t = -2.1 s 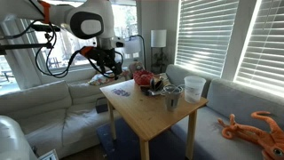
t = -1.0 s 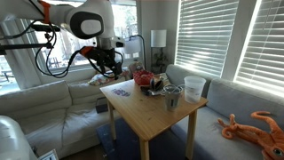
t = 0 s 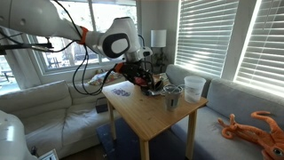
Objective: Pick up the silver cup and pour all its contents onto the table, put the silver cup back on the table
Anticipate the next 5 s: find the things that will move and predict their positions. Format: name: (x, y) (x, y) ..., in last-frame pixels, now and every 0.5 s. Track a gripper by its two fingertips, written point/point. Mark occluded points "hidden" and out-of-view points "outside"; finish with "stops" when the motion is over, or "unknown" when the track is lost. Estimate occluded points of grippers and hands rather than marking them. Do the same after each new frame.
silver cup: (172, 98) (172, 98) (172, 98) (172, 98) (167, 97) (153, 93) (135, 84) (123, 79) (119, 79) (121, 78) (125, 75)
white cable: (172, 92) (172, 92) (172, 92) (172, 92) (168, 92) (156, 89) (139, 81) (128, 78) (124, 80) (128, 83) (135, 87)
gripper: (149, 87)/(136, 84) (164, 85)/(150, 84) (167, 87)/(154, 87) (165, 91)/(160, 91) (164, 90)/(163, 90) (151, 85)/(151, 85) (135, 74)/(134, 74) (125, 72)/(125, 72) (123, 75)/(122, 74) (126, 77)/(126, 77) (129, 74)/(129, 74)

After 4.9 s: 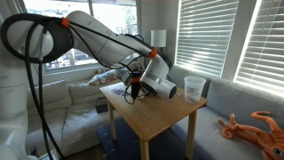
silver cup: (125, 76) (125, 70) (124, 67) (125, 68) (137, 76) (150, 82) (158, 84) (169, 87) (172, 92) (172, 96) (171, 96)
white cable: (134, 86) (138, 90) (139, 92) stops
gripper: (129, 75)/(129, 74) (129, 71)/(129, 70) (128, 58)/(128, 57) (131, 63)/(131, 62) (141, 70)/(141, 69) (152, 74)/(151, 74) (158, 77)/(157, 76) (166, 80)/(165, 80) (166, 85)/(166, 85) (167, 89)/(166, 89) (168, 81)/(159, 81)

